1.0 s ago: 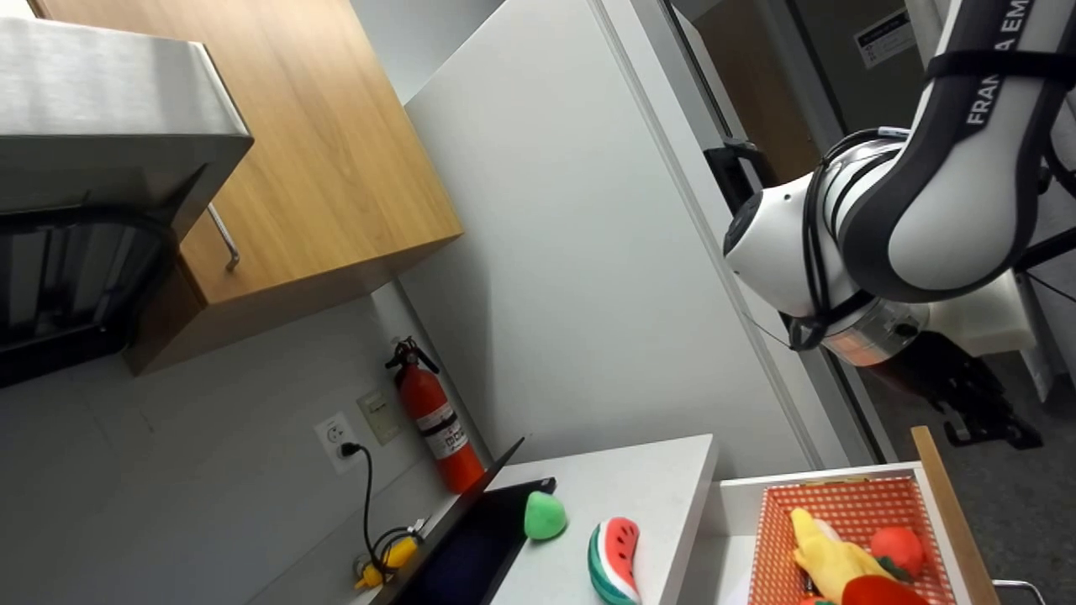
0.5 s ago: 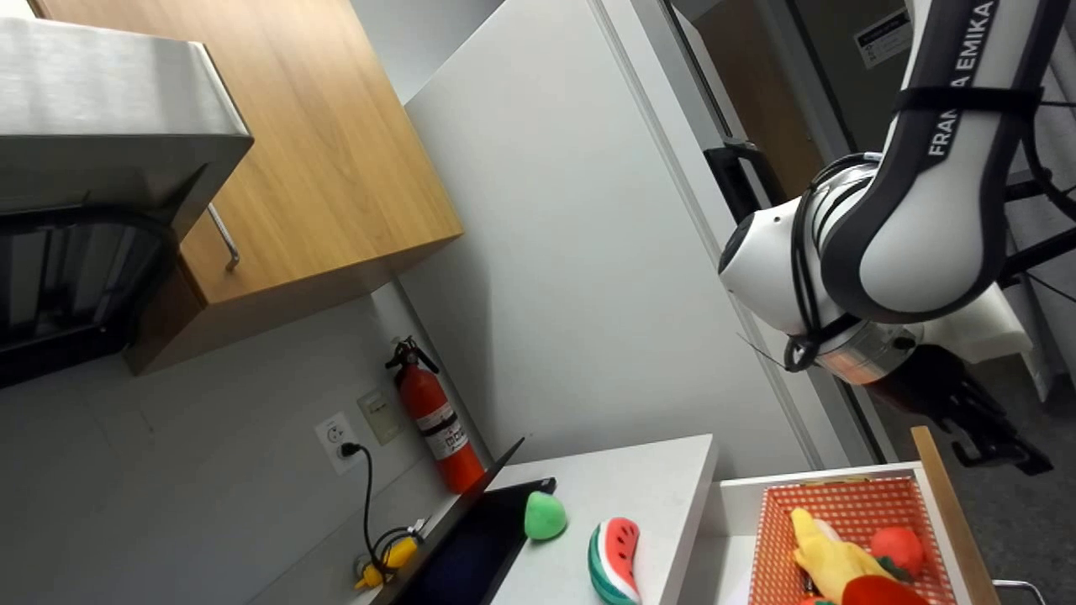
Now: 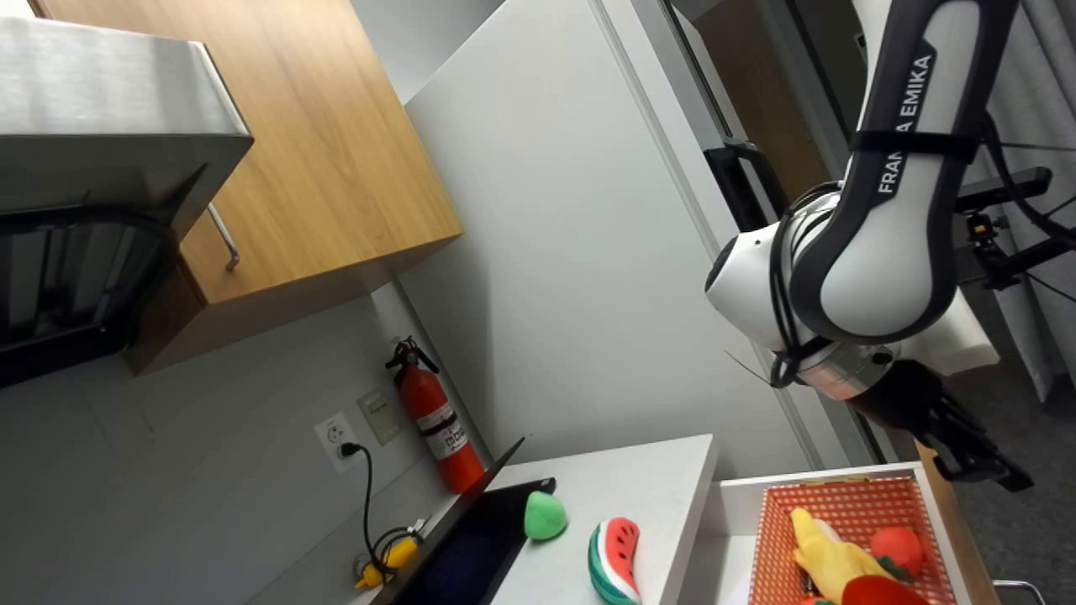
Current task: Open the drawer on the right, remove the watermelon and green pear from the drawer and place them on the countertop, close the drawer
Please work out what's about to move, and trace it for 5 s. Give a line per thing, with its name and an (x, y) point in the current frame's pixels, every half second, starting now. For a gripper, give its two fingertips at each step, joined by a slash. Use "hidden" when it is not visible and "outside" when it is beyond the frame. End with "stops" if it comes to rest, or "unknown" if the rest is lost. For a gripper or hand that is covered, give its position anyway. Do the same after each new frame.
white drawer with wooden front: (846, 541) (846, 541) (846, 541) (835, 543) (815, 543) (786, 544) (762, 544) (748, 543) (738, 543) stops
gripper: (1020, 481)/(1020, 482) (1004, 486)/(1004, 486) (986, 488)/(986, 489) (957, 492)/(957, 492) (923, 495)/(924, 495) (877, 500)/(877, 501) (823, 518)/(823, 519) (773, 529)/(773, 530) (745, 523)/(745, 524) (733, 512)/(733, 512) (729, 489)/(729, 490)

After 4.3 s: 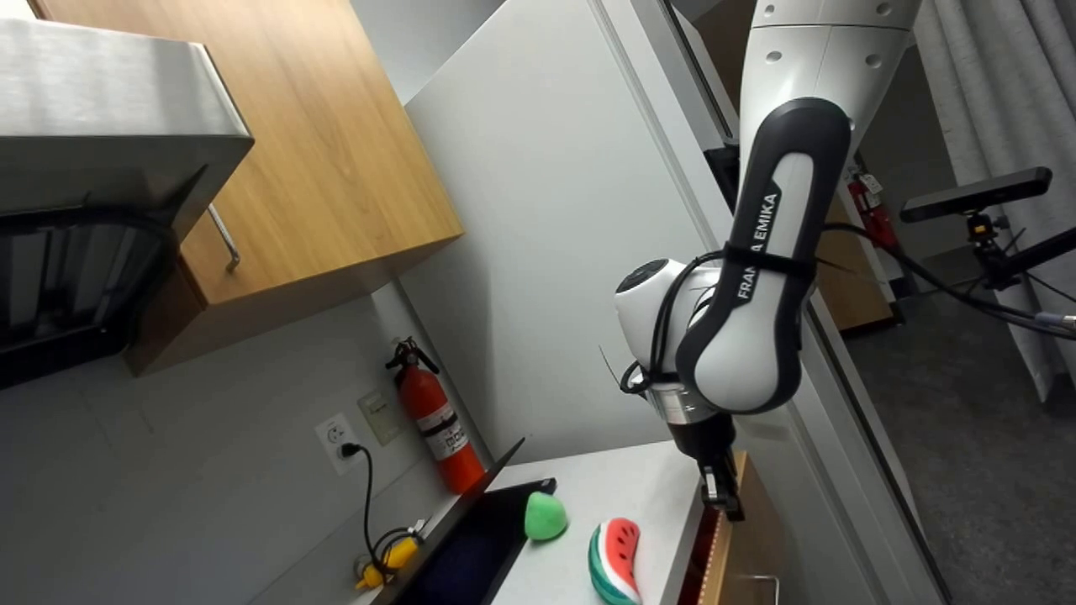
gripper: (737, 516)/(737, 517) (726, 498)/(726, 499) (745, 474)/(745, 474) (783, 473)/(783, 473) (814, 468)/(814, 468) (828, 442)/(832, 463) (844, 415)/(859, 468) (835, 396)/(851, 452) (831, 390)/(846, 445) stops

